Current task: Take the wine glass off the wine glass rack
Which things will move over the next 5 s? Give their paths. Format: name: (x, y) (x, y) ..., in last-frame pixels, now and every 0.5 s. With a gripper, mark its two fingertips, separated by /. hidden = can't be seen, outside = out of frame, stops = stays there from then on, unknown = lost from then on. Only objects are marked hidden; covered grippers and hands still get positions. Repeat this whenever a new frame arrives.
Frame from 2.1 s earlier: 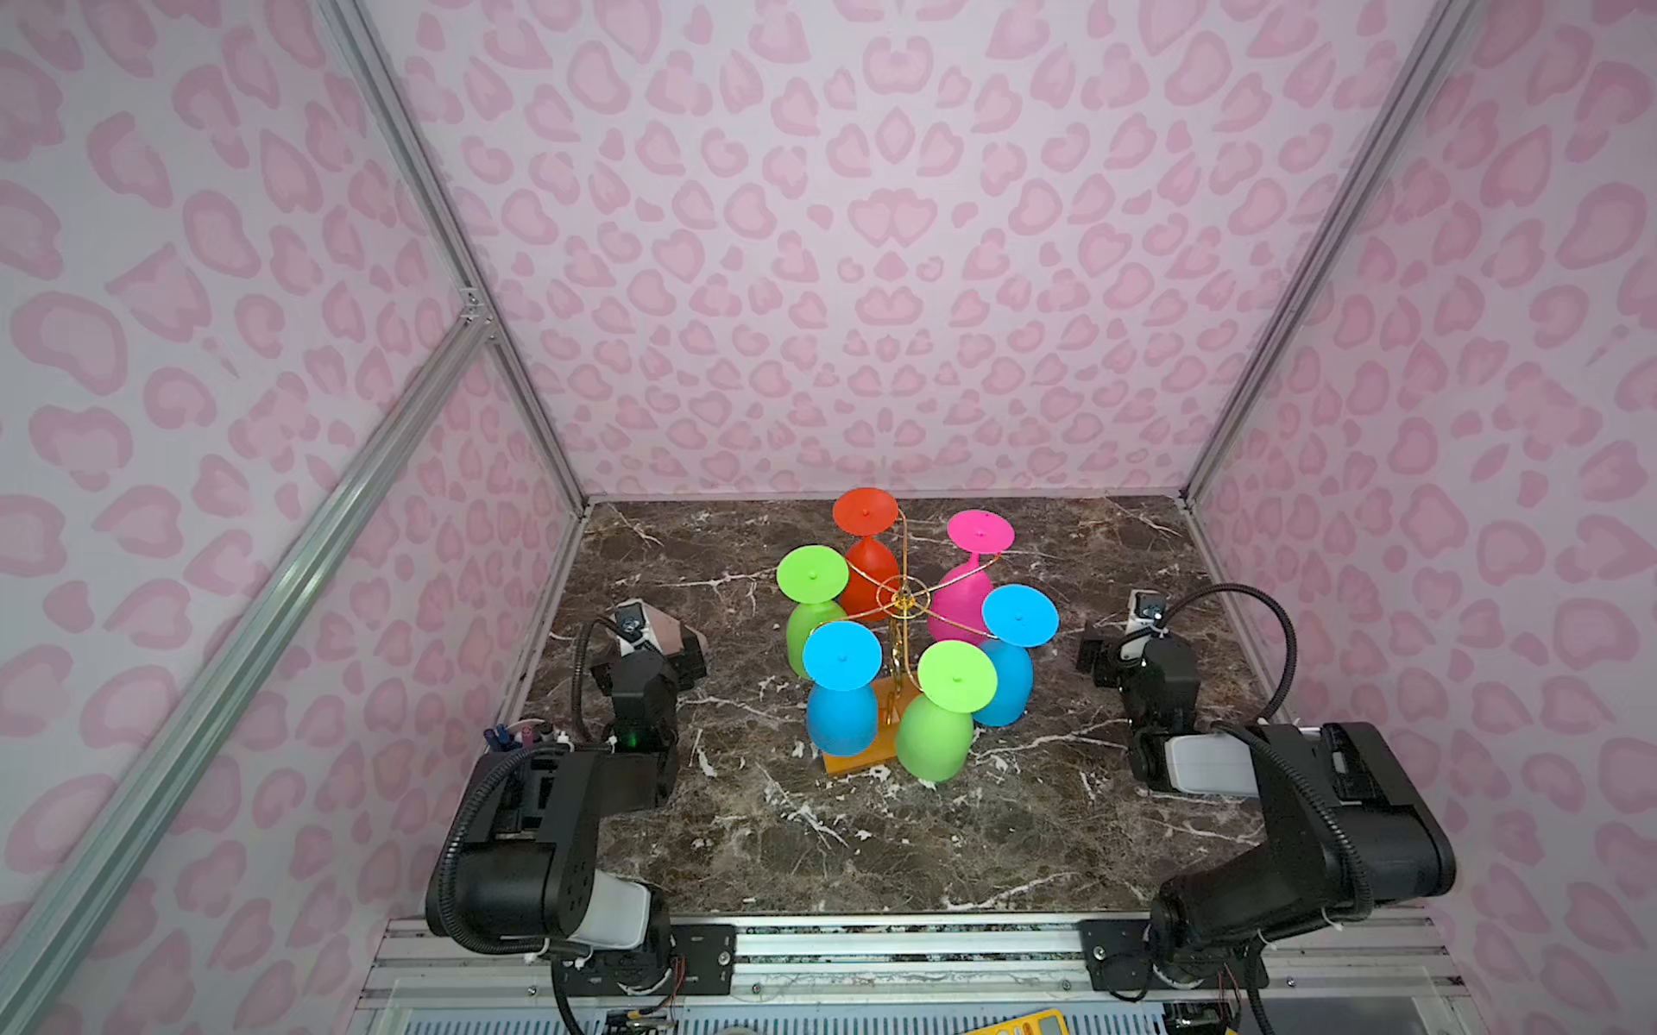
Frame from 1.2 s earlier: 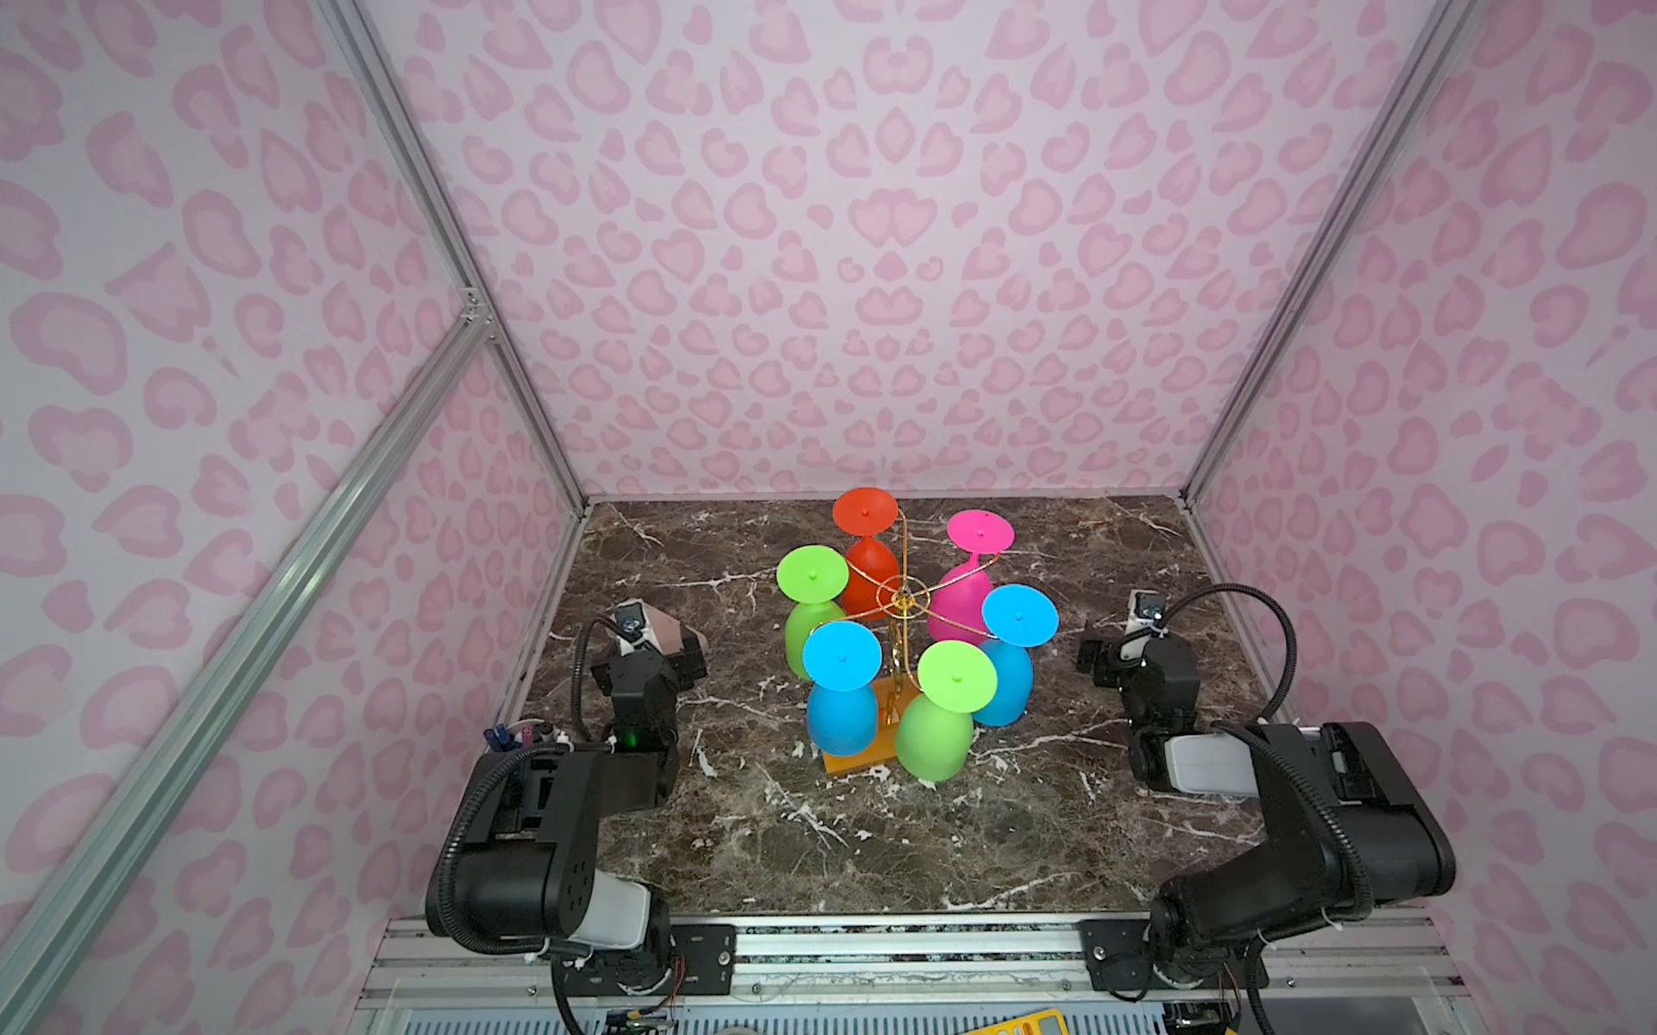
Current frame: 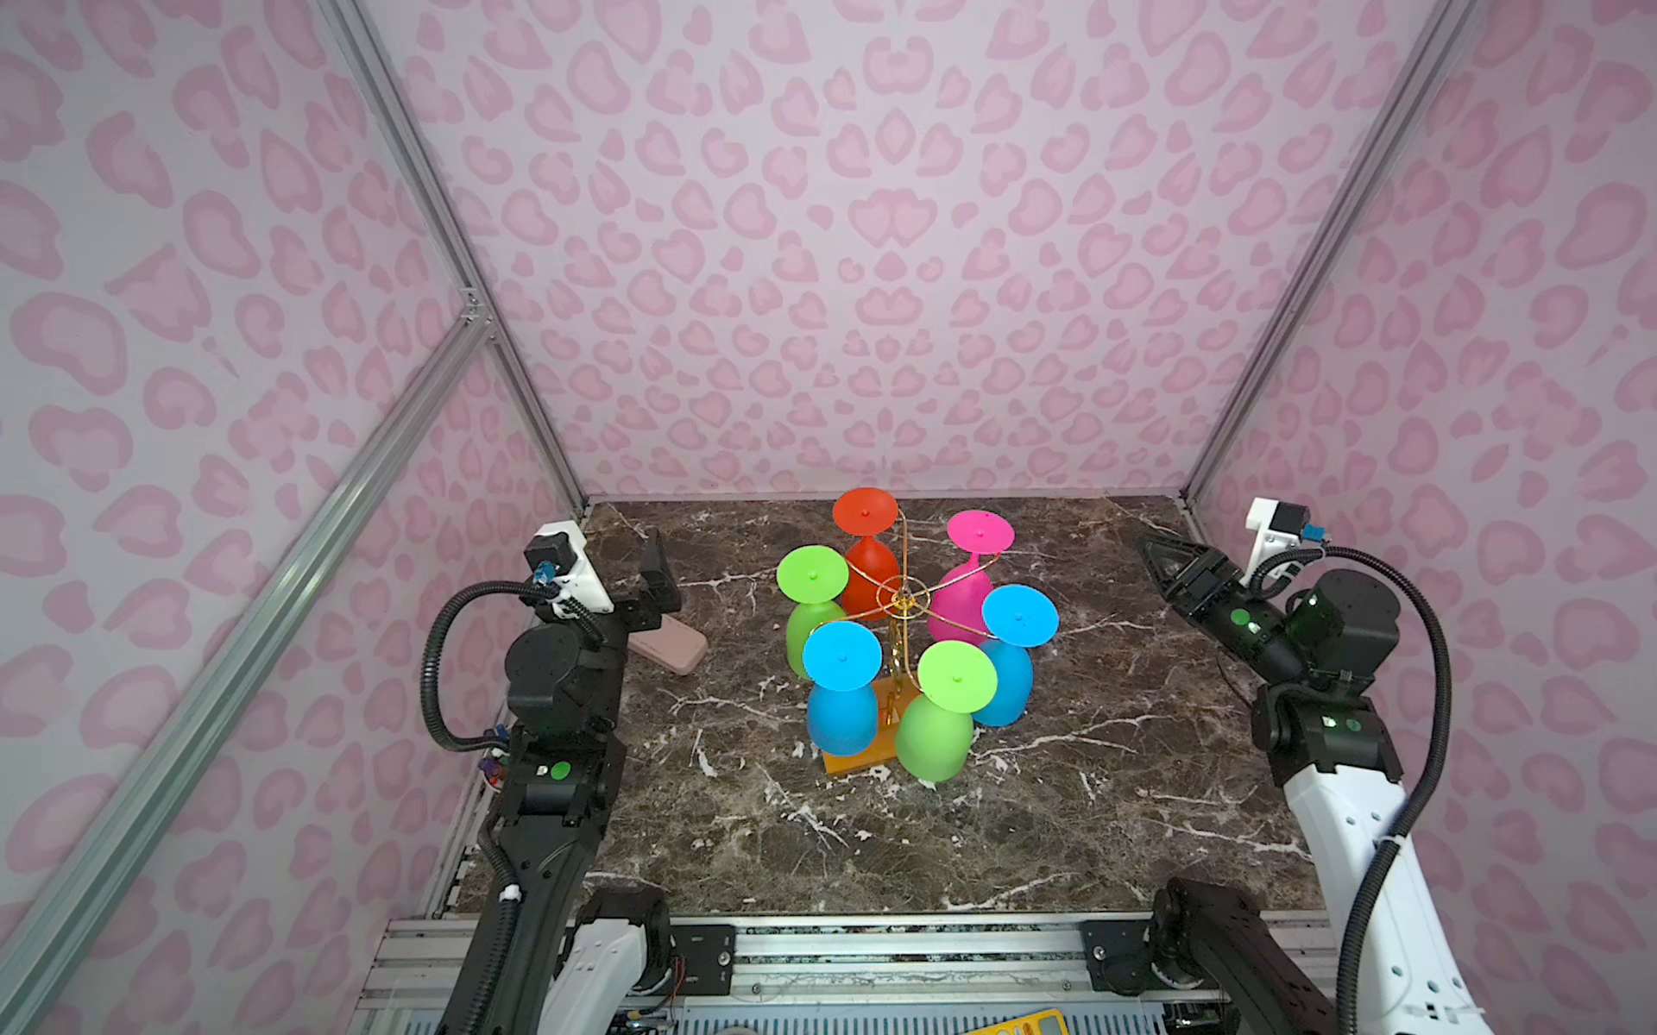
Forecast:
blue plastic wine glass: (1010, 657) (1010, 657) (1008, 655) (1005, 650) (1007, 640) (1007, 633) (1000, 640) (988, 642) (980, 616) (997, 602) (1066, 594)
robot's right gripper: (1138, 535)/(1150, 549) (1063, 569)/(1069, 581) (1044, 606)/(1048, 616) (1042, 602)/(1043, 610) (1042, 600)/(1042, 601) (1041, 592)/(1041, 593) (1036, 597)/(1036, 599) (1017, 603)/(1017, 605) (1012, 578)/(1012, 579) (1030, 563)/(1030, 564) (1100, 564)/(1100, 566)

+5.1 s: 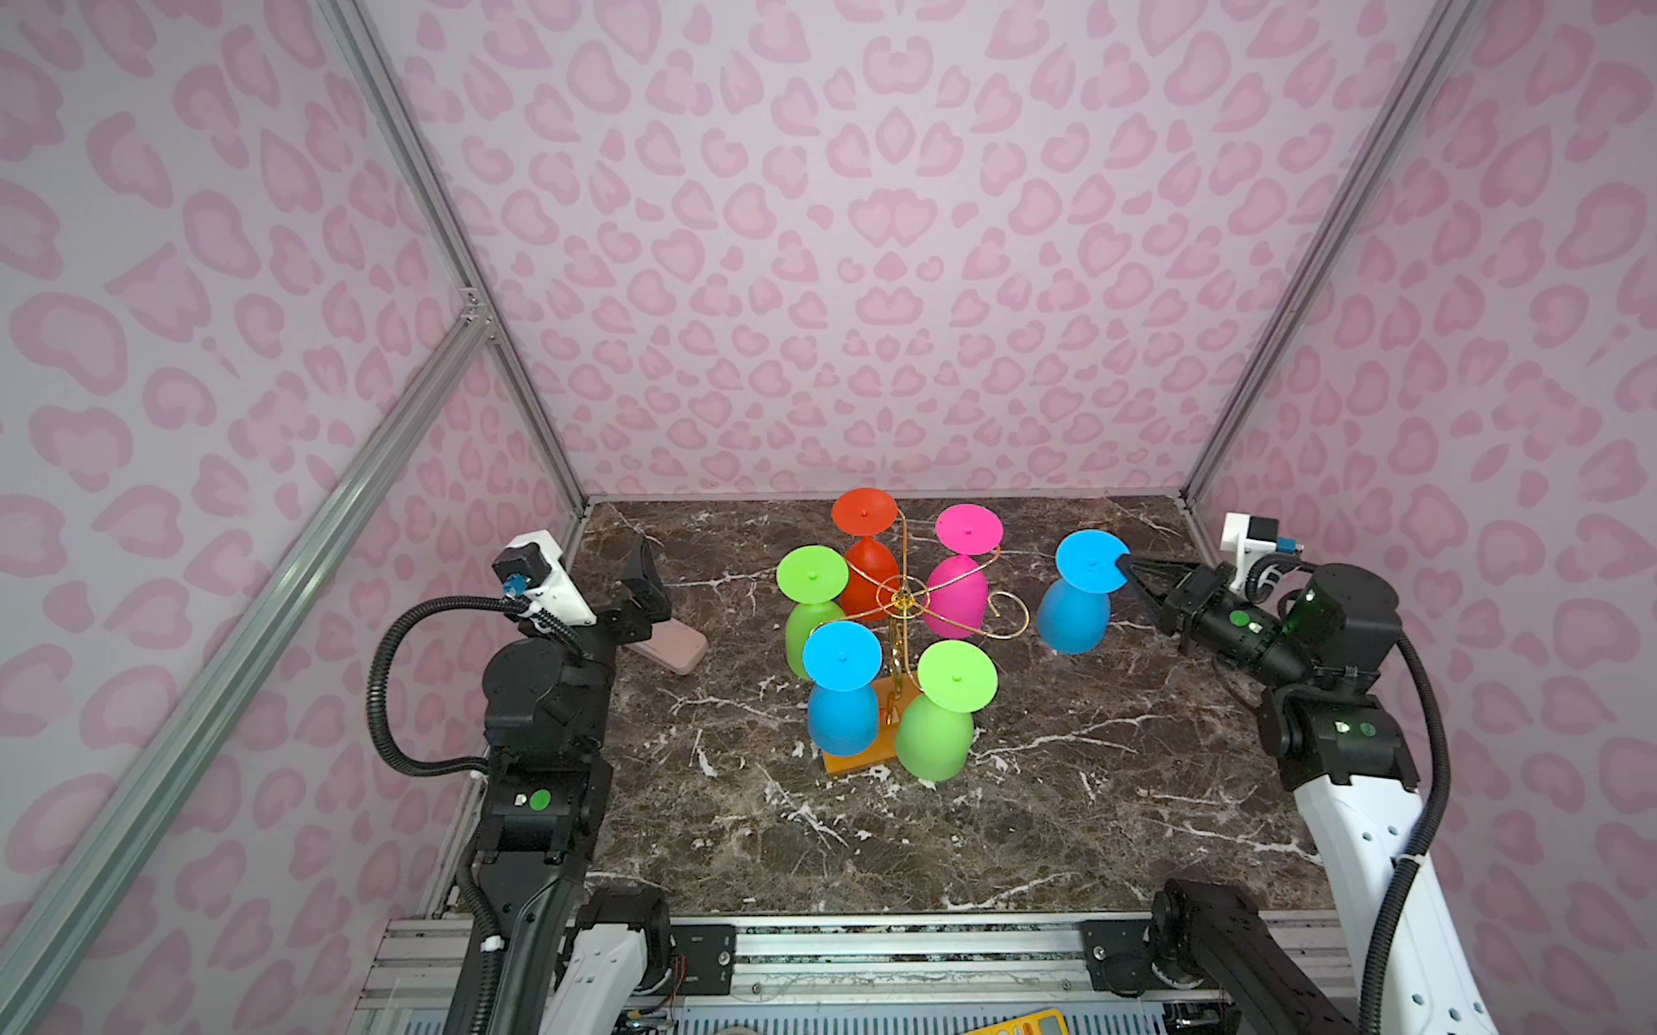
blue plastic wine glass: (1082, 593) (1137, 463) (1053, 433) (979, 409) (947, 407) (936, 387) (929, 359) (923, 362) stops
robot's left gripper: (561, 554)/(641, 537) (673, 442)/(719, 456) (812, 413)/(834, 430) (911, 411)/(925, 425) (937, 413)/(946, 423) (949, 412)/(950, 413) (934, 367)/(935, 366) stops
robot's right gripper: (1120, 558)/(1120, 559) (1168, 448)/(1169, 448) (1066, 383)/(1066, 383) (1010, 400)/(1011, 399) (974, 400)/(975, 399) (968, 383)/(969, 382) (1023, 469)/(1073, 431) (954, 460)/(1021, 401) (902, 420)/(966, 355) (879, 414)/(942, 352) (878, 411)/(936, 355)

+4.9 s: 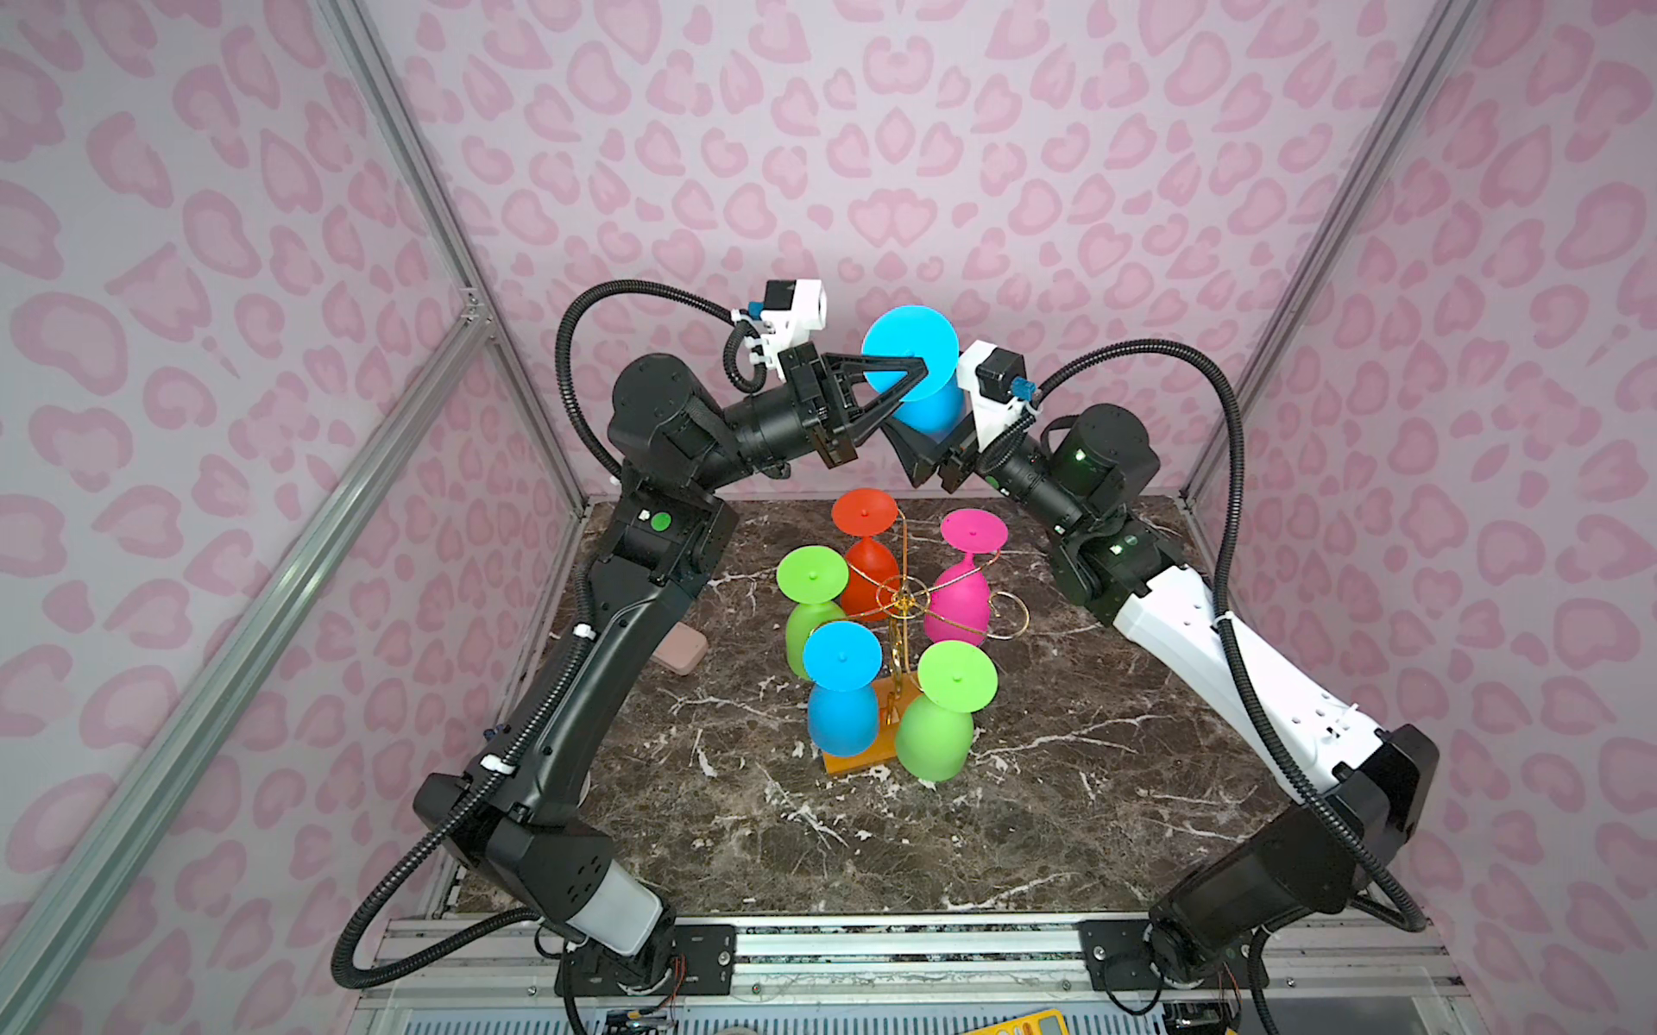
blue plastic wine glass: (914, 373) (930, 364) (1016, 361) (1028, 421) (986, 445) (962, 463) (959, 472) (957, 473) (945, 440) (925, 421) (916, 414)
robot's left gripper: (925, 371)/(925, 368) (927, 377)/(924, 359) (897, 366)/(905, 355) (872, 345)/(917, 395) (903, 360)/(934, 414) (915, 371)/(934, 409) (925, 393)/(928, 400) (912, 391)/(914, 396) (844, 358)/(847, 361) (827, 358)/(830, 361) (826, 356)/(828, 359)
robot's right gripper: (877, 412)/(937, 354) (888, 407)/(936, 362) (971, 396)/(1022, 364) (986, 454)/(1035, 426) (948, 480)/(992, 452) (931, 500)/(973, 470) (925, 510)/(965, 480) (931, 511)/(979, 475) (1011, 489)/(1064, 448) (1035, 454)/(1067, 435) (982, 427)/(1005, 413)

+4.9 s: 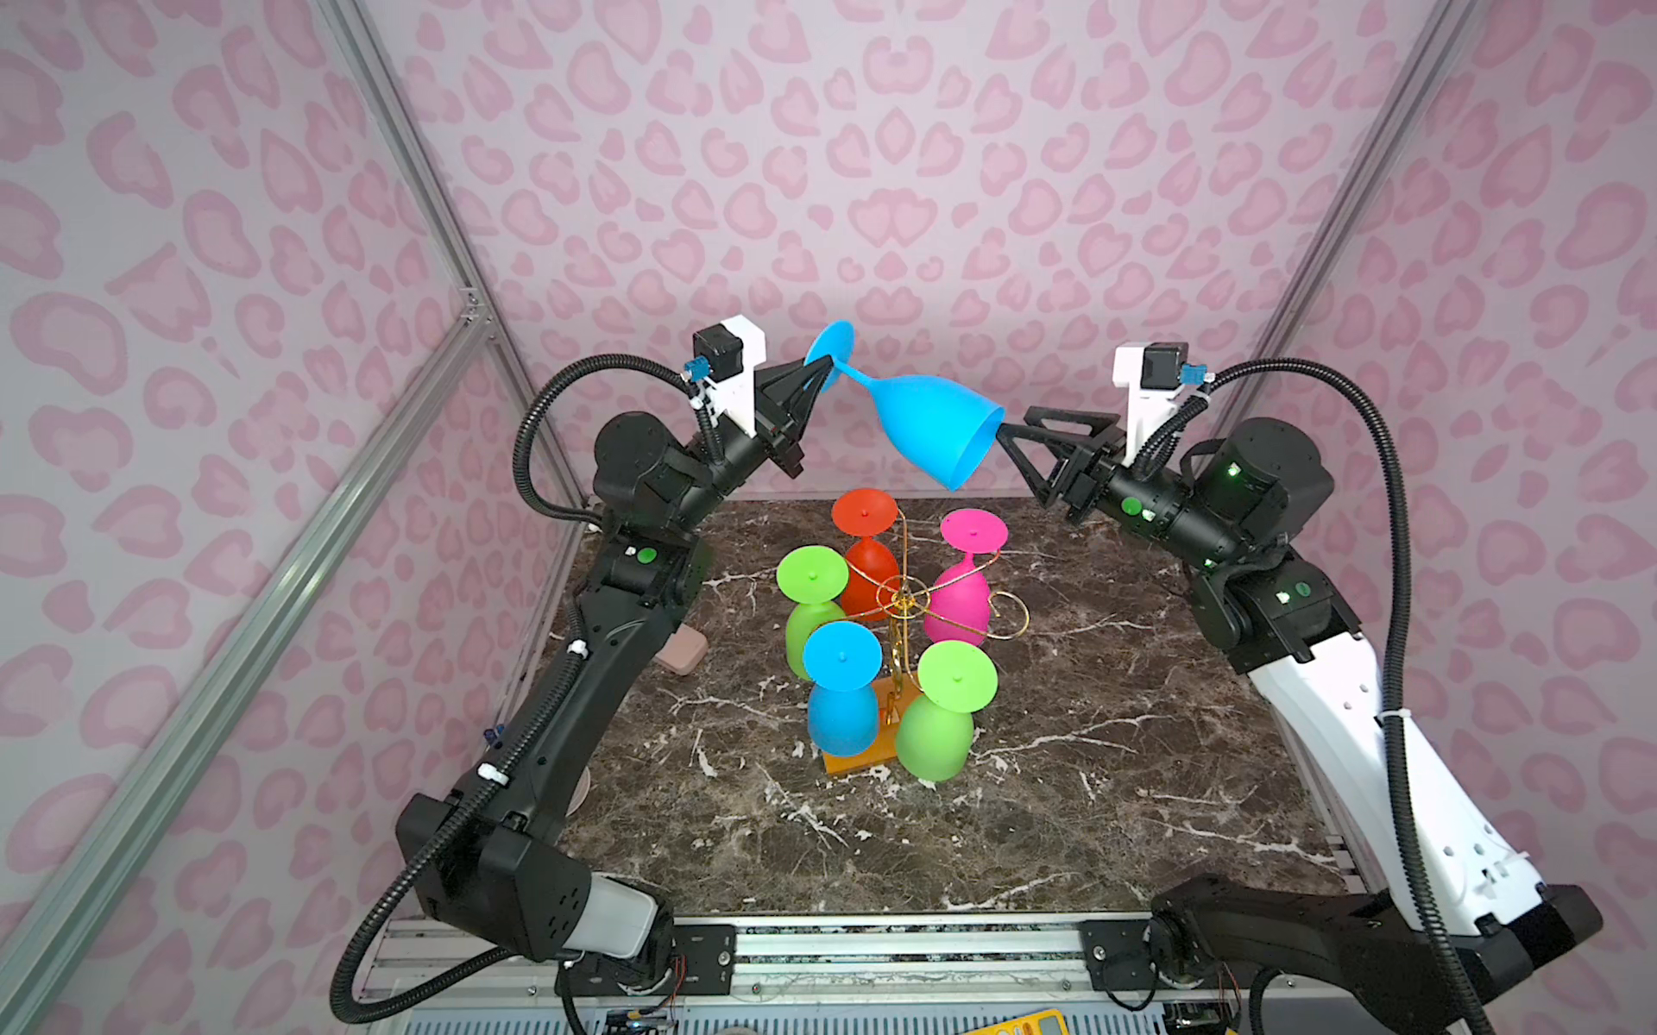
blue plastic wine glass: (916, 414) (941, 401) (1003, 368) (1073, 380) (1051, 440) (1030, 480) (1033, 519) (1033, 541) (1032, 550) stops
robot's left gripper: (826, 357)/(829, 359) (825, 357)/(827, 360) (791, 351)/(828, 376) (700, 399)/(774, 424) (618, 475)/(701, 471) (595, 506)/(676, 493) (602, 515)/(681, 502) stops
robot's right gripper: (1000, 429)/(1025, 414) (963, 414)/(968, 411) (1013, 390)/(1015, 390) (1114, 390)/(1117, 390) (1087, 441)/(1089, 441) (1054, 481)/(1057, 480) (1056, 516)/(1058, 516) (1062, 533)/(1064, 533) (1060, 539)/(1064, 538) (1052, 527)/(1069, 523) (1060, 487)/(1080, 487)

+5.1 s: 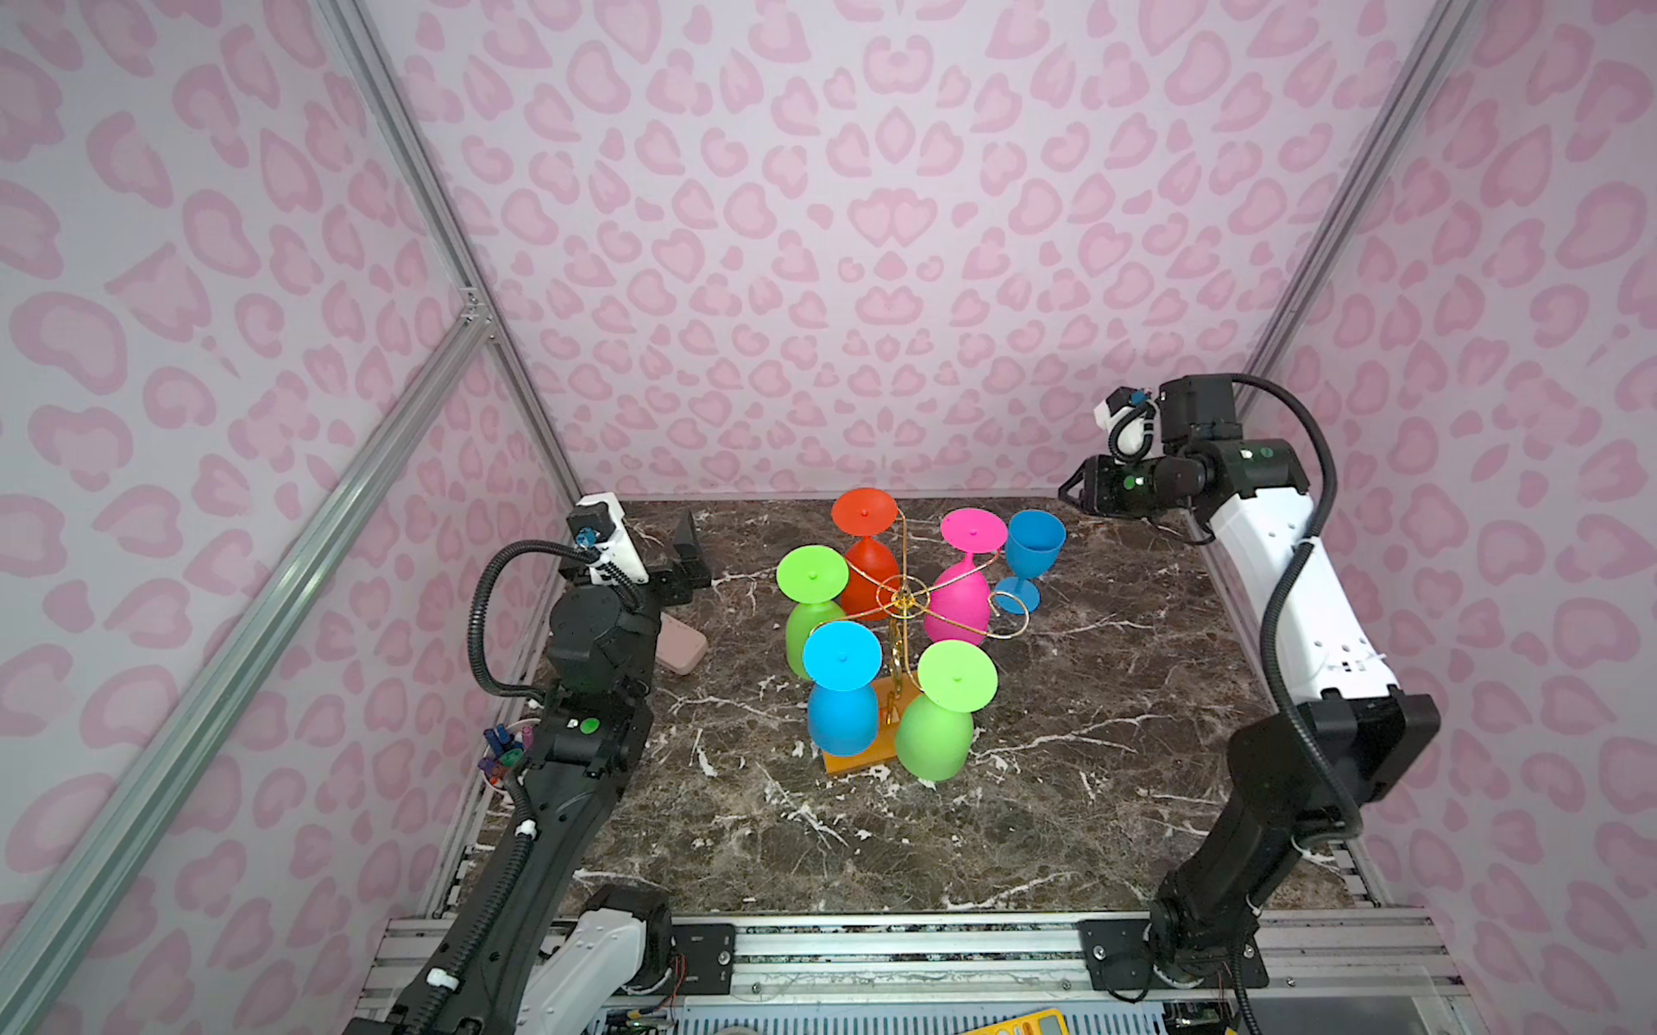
pink plastic wine glass: (963, 582) (963, 582) (963, 582) (963, 582) (966, 567) (968, 560) (977, 556) (982, 558) (979, 566) (955, 570) (942, 546)
robot's right gripper: (1061, 494)/(1081, 496) (1033, 483)/(1044, 493) (984, 499)/(995, 506) (985, 515)/(993, 520) (987, 510)/(988, 511) (985, 505)/(986, 506) (994, 503)/(994, 504) (1006, 502)/(1007, 503) (999, 513)/(999, 514) (970, 516)/(971, 517) (962, 494)/(962, 495)

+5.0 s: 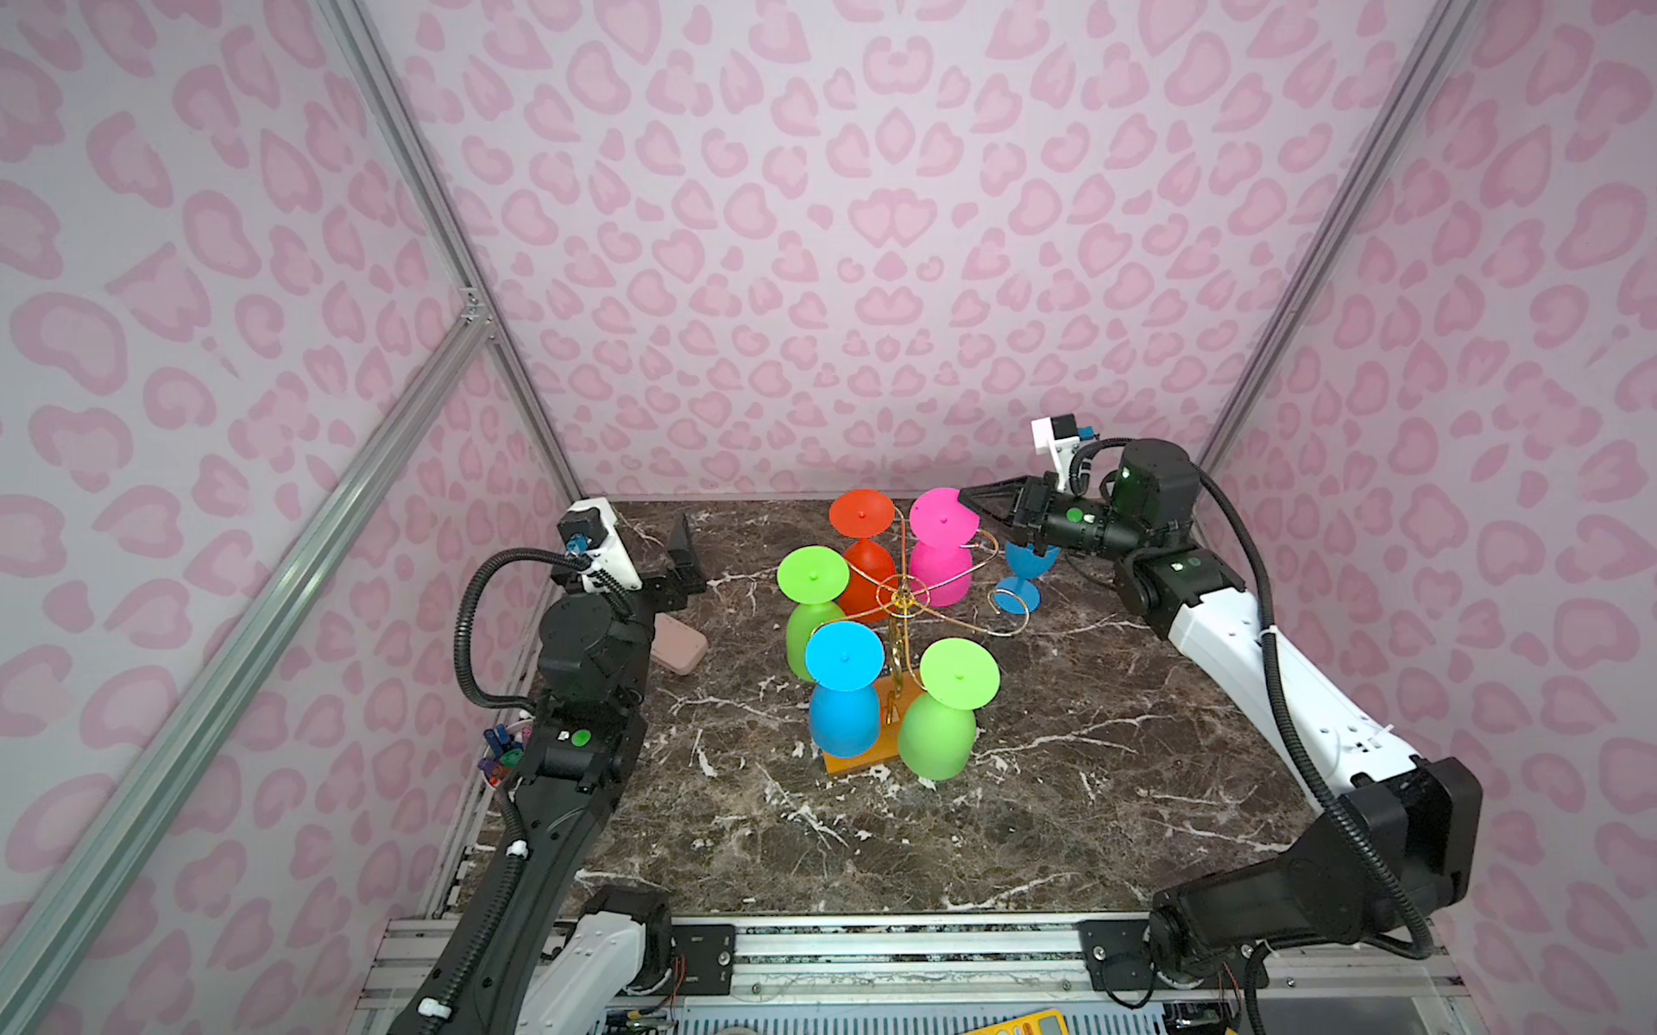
pink plastic wine glass: (942, 546) (984, 494) (1023, 450) (1036, 430) (1001, 439) (979, 437) (967, 422) (959, 408) stops
robot's left gripper: (601, 526)/(681, 515) (589, 513)/(673, 501) (731, 420)/(771, 440) (881, 444)/(897, 461) (948, 443)/(961, 456) (965, 442)/(971, 449) (966, 442)/(967, 442) (944, 411)/(945, 411) (946, 406)/(946, 405) stops
robot's right gripper: (962, 494)/(962, 495) (1007, 443)/(1007, 444) (1050, 405)/(1051, 406) (1064, 396)/(1065, 396) (1024, 407)/(1025, 407) (1004, 406)/(1005, 405) (1000, 404)/(1002, 402) (1037, 510)/(1093, 470) (978, 491)/(1044, 428) (934, 439)/(1001, 373) (919, 426)/(980, 365)

